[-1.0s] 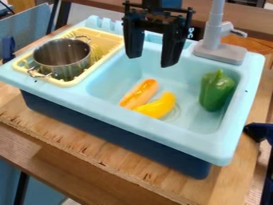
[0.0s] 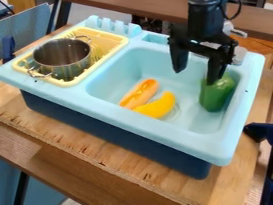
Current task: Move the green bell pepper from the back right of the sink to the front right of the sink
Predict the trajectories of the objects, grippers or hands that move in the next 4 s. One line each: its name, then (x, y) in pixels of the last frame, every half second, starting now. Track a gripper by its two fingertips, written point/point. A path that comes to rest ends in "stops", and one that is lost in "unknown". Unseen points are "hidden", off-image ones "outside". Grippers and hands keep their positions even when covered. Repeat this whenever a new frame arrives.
green bell pepper: (217, 91) (217, 91) (217, 91) (216, 91) (215, 89) (214, 99) (207, 110) (200, 124) (192, 128)
black robot gripper: (180, 71)/(212, 83) (188, 67)/(219, 77) (206, 69)/(238, 79) (206, 70)/(231, 77) (209, 72)/(220, 75) (210, 80)/(218, 82) (203, 89)/(212, 92) (199, 105)/(209, 109) (202, 111)/(218, 118)

